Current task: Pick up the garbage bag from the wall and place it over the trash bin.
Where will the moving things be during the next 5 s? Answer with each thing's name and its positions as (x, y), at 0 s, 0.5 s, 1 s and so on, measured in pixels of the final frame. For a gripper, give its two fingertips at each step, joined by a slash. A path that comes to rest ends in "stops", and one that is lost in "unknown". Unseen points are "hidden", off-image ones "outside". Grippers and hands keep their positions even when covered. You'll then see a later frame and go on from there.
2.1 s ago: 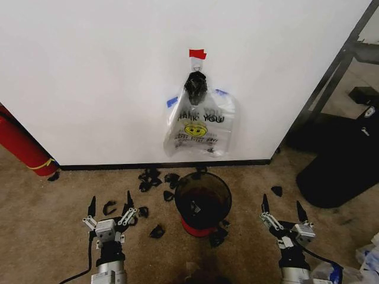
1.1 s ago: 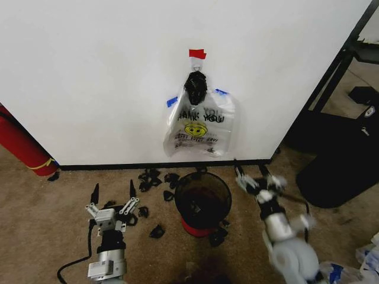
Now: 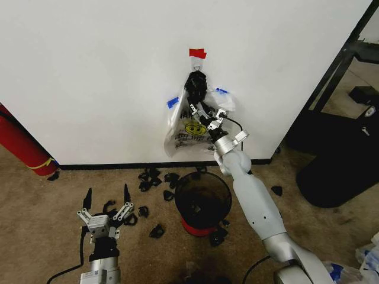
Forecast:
clear plastic bag with blue handles: (200, 124) (200, 124) (199, 124) (199, 125) (197, 128) (200, 132) (208, 137) (221, 138) (227, 146) (222, 143) (214, 136)
robot's left gripper: (92, 190)/(125, 185) (92, 189)/(125, 184) (91, 187)/(125, 182) (91, 186)/(125, 182) (94, 185)/(128, 181) (98, 185)/(131, 182) (101, 186)/(134, 182) (96, 186)/(130, 181) (94, 189)/(127, 182) (97, 183)/(130, 178) (133, 151)/(164, 157)
robot's right gripper: (199, 101)/(189, 99) (194, 100)/(189, 99) (195, 98)/(195, 98) (196, 107)/(196, 107) (200, 129)/(200, 129) (206, 157)/(206, 157) (217, 180)/(217, 181) (246, 205)/(246, 206) (249, 215)/(249, 215) (238, 188)/(238, 188) (221, 168)/(221, 168)

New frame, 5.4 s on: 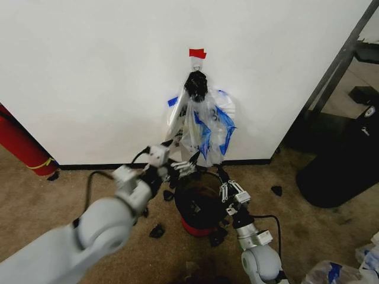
clear plastic bag with blue handles: (207, 130) (211, 130) (213, 131) (214, 131) (211, 132) (208, 134) (207, 134) (206, 134) (206, 135) (204, 143) (203, 157)
robot's left gripper: (171, 142)/(197, 153) (196, 135)/(219, 143) (202, 137)/(220, 142) (208, 142)/(213, 144) (204, 136)/(204, 136) (196, 140)/(196, 140) (193, 139)/(193, 139) (190, 139)/(190, 139) (181, 136)/(181, 136) (176, 151)/(176, 151) (172, 167)/(172, 167)
robot's right gripper: (218, 169)/(218, 169) (230, 169)/(230, 169) (234, 168)/(234, 168) (235, 167)/(235, 167) (237, 167)/(234, 168) (252, 159)/(236, 162) (234, 136)/(216, 140) (225, 136)/(219, 137) (225, 136)/(225, 136) (240, 155)/(240, 155) (241, 170)/(241, 170)

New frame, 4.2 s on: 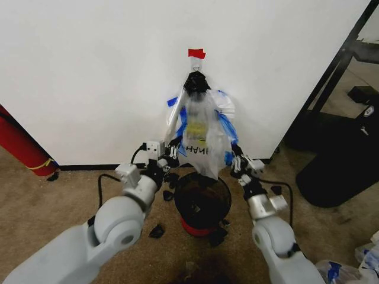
clear plastic bag with blue handles: (205, 135) (204, 149) (202, 163) (199, 173) (195, 177) (197, 176) (197, 175) (198, 174) (202, 185) (202, 194) (202, 201)
robot's left gripper: (180, 137)/(180, 137) (174, 160)/(174, 160) (170, 173)/(170, 173) (162, 187)/(162, 187) (154, 192)/(154, 192) (146, 187)/(146, 187) (157, 158)/(157, 158) (157, 165)/(157, 165) (168, 192)/(168, 192) (165, 206)/(165, 206) (169, 222)/(169, 222)
robot's right gripper: (232, 143)/(232, 143) (241, 160)/(241, 160) (240, 173)/(240, 173) (245, 175)/(245, 175) (238, 183)/(238, 183) (246, 175)/(245, 176) (244, 162)/(244, 162) (238, 169)/(238, 169) (238, 186)/(238, 186) (239, 200)/(239, 200) (237, 207)/(237, 207)

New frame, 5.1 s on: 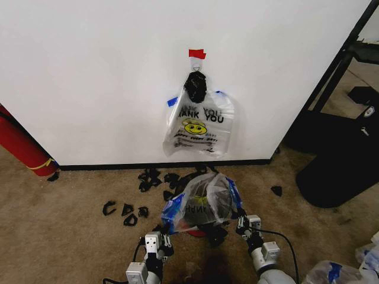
black mesh trash bin with red base: (203, 204) (203, 204) (203, 204) (203, 204) (203, 204) (203, 204) (203, 204) (203, 204) (203, 202) (203, 198) (203, 195)
robot's left gripper: (168, 224)/(168, 224) (168, 226)/(168, 226) (165, 227)/(169, 227) (146, 225)/(167, 226) (149, 207)/(179, 214) (172, 197)/(194, 212) (181, 194)/(192, 202) (160, 175)/(177, 180) (173, 175)/(188, 178) (184, 183)/(190, 184) (186, 183)/(187, 183)
robot's right gripper: (237, 207)/(237, 207) (238, 207)/(238, 207) (239, 206)/(235, 207) (264, 211)/(247, 214) (270, 186)/(249, 198) (248, 169)/(235, 187) (239, 174)/(234, 185) (259, 175)/(247, 193) stops

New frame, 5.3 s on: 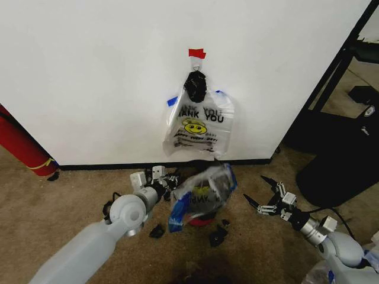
clear plastic bag with blue handles: (202, 195) (188, 196) (190, 197) (190, 203) (187, 203) (186, 203) (186, 203) (187, 203) (188, 204) (188, 198) (195, 195)
black mesh trash bin with red base: (203, 192) (183, 195) (183, 196) (183, 198) (181, 198) (180, 198) (180, 198) (180, 199) (180, 199) (180, 194) (188, 190)
robot's left gripper: (179, 174)/(179, 174) (155, 187)/(156, 187) (157, 193)/(158, 192) (155, 194)/(162, 189) (137, 178)/(158, 172) (140, 161)/(167, 164) (141, 163)/(168, 166) (140, 163)/(167, 166) (142, 164)/(169, 166) (142, 162)/(169, 165) (161, 152)/(189, 160)
robot's right gripper: (260, 178)/(246, 195) (256, 180)/(243, 198) (253, 184)/(239, 202) (259, 174)/(242, 187) (262, 176)/(240, 177) (239, 192)/(219, 189) (218, 193)/(198, 190) (210, 195)/(197, 193) (205, 195)/(204, 195) (203, 190)/(203, 190) (214, 185)/(214, 185)

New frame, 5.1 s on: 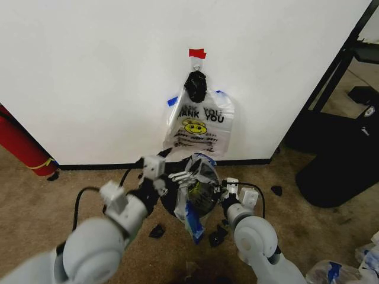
clear plastic bag with blue handles: (197, 194) (201, 195) (203, 195) (202, 194) (199, 192) (194, 187) (191, 185) (191, 185) (192, 186) (194, 187) (195, 188)
black mesh trash bin with red base: (189, 190) (193, 190) (195, 190) (194, 191) (192, 193) (192, 190) (193, 184) (193, 184) (195, 185) stops
robot's left gripper: (168, 151)/(196, 160) (188, 155)/(210, 162) (190, 159)/(201, 161) (189, 158)/(190, 158) (177, 155)/(177, 155) (163, 152)/(163, 152) (150, 164)/(150, 164) (151, 156)/(157, 157) (169, 162)/(188, 174) (189, 178)/(206, 189) (190, 182)/(195, 187)
robot's right gripper: (215, 184)/(214, 184) (219, 185)/(219, 185) (221, 184)/(220, 184) (220, 185)/(220, 185) (218, 187)/(218, 187) (219, 182)/(218, 182) (220, 176)/(219, 176) (221, 177)/(220, 177) stops

